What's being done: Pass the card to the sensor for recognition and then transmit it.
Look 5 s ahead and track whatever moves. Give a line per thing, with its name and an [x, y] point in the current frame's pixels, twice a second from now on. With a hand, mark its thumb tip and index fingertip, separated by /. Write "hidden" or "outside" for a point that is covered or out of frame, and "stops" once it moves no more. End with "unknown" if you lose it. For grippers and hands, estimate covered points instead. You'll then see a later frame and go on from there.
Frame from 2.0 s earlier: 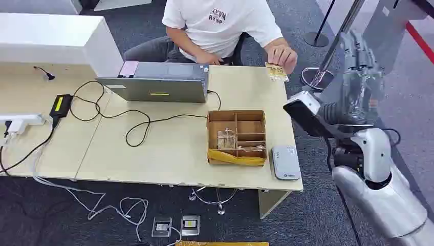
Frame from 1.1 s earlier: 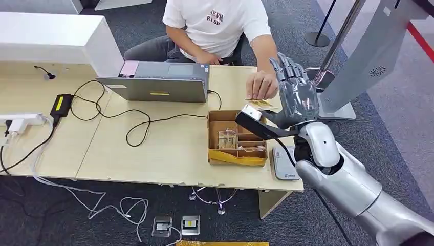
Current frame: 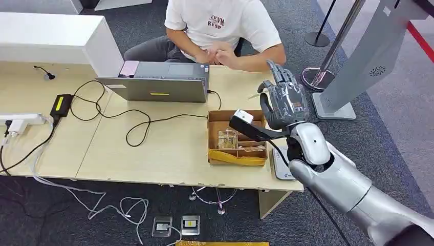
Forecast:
yellow patterned card: [258, 95] [274, 97] [302, 118] [302, 135] [284, 149] [284, 153] [284, 154] [294, 127] [300, 100] [293, 71] [255, 63]
robot hand: [262, 96]/[260, 90] [279, 99]/[277, 93] [305, 121]/[305, 114] [306, 138]/[306, 132] [290, 152]/[289, 146] [290, 155]/[288, 150] [292, 157]/[289, 152] [298, 131]/[295, 125] [301, 105]/[299, 97] [293, 77]/[290, 69] [256, 70]/[252, 62]
human hand on the left: [216, 58]/[214, 65] [186, 60]/[182, 65] [149, 53]/[147, 61] [134, 52]/[130, 59] [134, 54]/[127, 58] outside outside outside outside outside outside
human hand on the right: [216, 52]/[209, 56] [197, 44]/[195, 52] [198, 50]/[197, 57] [199, 52]/[197, 59] [200, 52]/[197, 58] [200, 52]/[198, 58] [200, 52]/[198, 58] [197, 47]/[195, 54] [206, 47]/[207, 55] [261, 63]/[276, 79] [246, 65]/[252, 80]

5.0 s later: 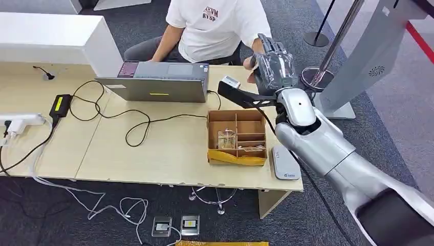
yellow patterned card: [255, 63] [249, 72] [242, 80] [239, 87] stops
robot hand: [256, 70]/[252, 62] [251, 81]/[252, 60] [253, 93]/[256, 50] [245, 110]/[244, 61] [234, 142]/[230, 93] [236, 162]/[237, 117] [246, 164]/[251, 122] [248, 161]/[256, 122] [250, 158]/[255, 120] [251, 156]/[255, 123] [257, 146]/[256, 138]
human hand on the right: [246, 65]/[252, 80] [244, 70]/[245, 80] [243, 73]/[247, 80] [250, 78]/[254, 85] [253, 80]/[255, 87] [253, 83]/[256, 89] [253, 85]/[256, 90] stops

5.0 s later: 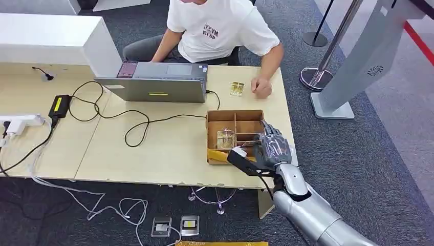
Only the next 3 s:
shiny gold card: [250, 145] [254, 138] [261, 128] [272, 113] [291, 89] [289, 69] [275, 62]
robot hand: [256, 146]/[256, 138] [262, 138]/[261, 132] [268, 128]/[267, 121] [278, 113]/[277, 105] [295, 88]/[295, 79] [292, 70]/[295, 55] [275, 67]/[285, 39]
human hand on the right: [253, 86]/[257, 91] [253, 86]/[257, 91] [253, 87]/[258, 92] [260, 87]/[265, 91] [280, 85]/[287, 91] [281, 72]/[288, 78] [269, 64]/[279, 71]

